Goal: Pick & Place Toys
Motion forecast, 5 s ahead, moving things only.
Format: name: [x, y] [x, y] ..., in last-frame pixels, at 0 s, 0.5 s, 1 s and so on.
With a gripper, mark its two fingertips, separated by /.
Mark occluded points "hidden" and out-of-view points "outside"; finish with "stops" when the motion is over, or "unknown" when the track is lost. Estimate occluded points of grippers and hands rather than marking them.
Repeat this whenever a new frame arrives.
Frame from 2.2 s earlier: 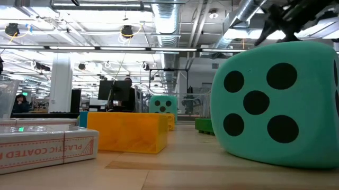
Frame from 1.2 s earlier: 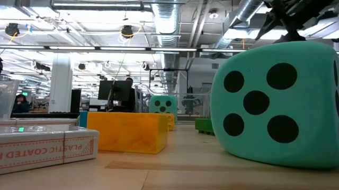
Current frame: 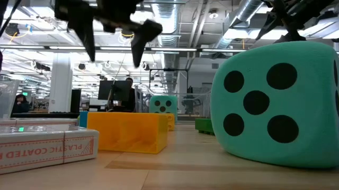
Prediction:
blue toy block: [103, 121] [103, 121] [102, 121] [105, 119] [109, 116] [113, 114] [131, 79] [146, 57] [155, 49] [162, 33] [162, 33]
robot's left gripper: [134, 69]/[93, 64] [120, 110]/[80, 112] [119, 118]/[80, 121] [119, 121]/[83, 123] [115, 127]/[87, 129] [115, 123]/[90, 125] [132, 83]/[113, 85] [151, 61]/[141, 69] [157, 48]/[151, 57] [162, 36]/[157, 44] [161, 34]/[156, 44]
robot's right gripper: [255, 41]/[263, 52] [255, 41]/[264, 52] [255, 41]/[264, 52] [255, 41]/[264, 52] [257, 42]/[265, 53] [257, 42]/[265, 53] [252, 32]/[258, 45] [231, 20]/[237, 37] [200, 17]/[206, 35] [178, 13]/[186, 31] [170, 14]/[179, 32]

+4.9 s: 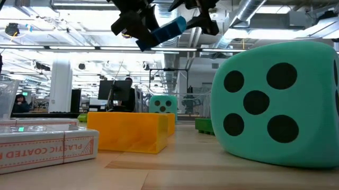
blue toy block: [161, 34] [163, 32] [165, 31] [167, 29] [188, 32] [216, 39] [253, 50] hidden hidden hidden hidden
robot's left gripper: [161, 35]/[156, 44] [164, 30]/[160, 40] [165, 29]/[162, 37] [162, 28]/[161, 36] [155, 15]/[157, 22] outside stops
robot's right gripper: [170, 13]/[179, 31] [169, 17]/[178, 35] [171, 21]/[178, 34] [170, 21]/[175, 31] [191, 22]/[195, 30] [223, 33]/[229, 37] [251, 53]/[259, 55] [249, 74]/[257, 75] [239, 88]/[247, 88] [235, 95]/[244, 95] [231, 101]/[239, 102]

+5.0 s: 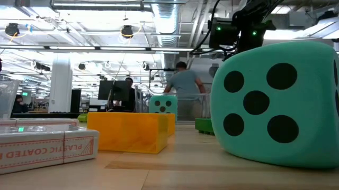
robot's left gripper: outside outside outside outside outside [131, 12]/[142, 8] [84, 62]/[103, 60] [83, 96]/[98, 99] [86, 105]/[100, 108] [84, 114]/[97, 117] [82, 120]/[92, 122]
robot's right gripper: [231, 101]/[239, 102] [228, 101]/[237, 102] [224, 98]/[237, 100] [227, 74]/[239, 77] [232, 32]/[241, 40] [240, 17]/[247, 27] [239, 17]/[247, 27] [238, 14]/[245, 24] stops

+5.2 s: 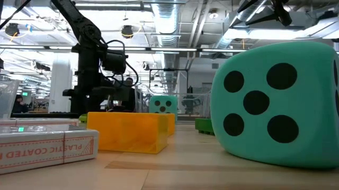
lime green toy block: [91, 118] [97, 105] [113, 63] hidden hidden hidden hidden hidden hidden hidden [229, 4]
robot's left gripper: [85, 121]/[91, 122] [91, 110]/[97, 108] [104, 73]/[108, 65] [136, 8]/outside outside outside outside outside outside outside outside
robot's right gripper: [238, 13]/[245, 24] [239, 15]/[246, 25] [228, 16]/[233, 26] outside/[201, 5] outside outside outside outside outside outside [231, 3]/[231, 9]

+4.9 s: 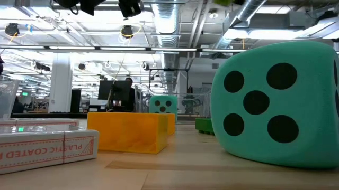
lime green toy block: [225, 1] [243, 18] hidden hidden hidden hidden hidden hidden hidden hidden hidden
robot's right gripper: outside/[225, 3] [246, 36]/[249, 40] [242, 70]/[246, 72] [229, 81]/[233, 84] [223, 91]/[228, 93] [221, 90]/[226, 92] [221, 90]/[226, 92] [218, 88]/[227, 93] [215, 69]/[224, 76] [224, 19]/[228, 32] outside/[233, 10]

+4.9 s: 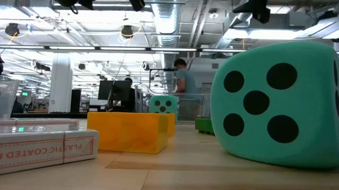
robot's right gripper: outside/[233, 12] outside outside outside outside outside outside [227, 26]/[270, 49] [240, 37]/[284, 54] [241, 37]/[280, 55] [277, 78]/[312, 82]

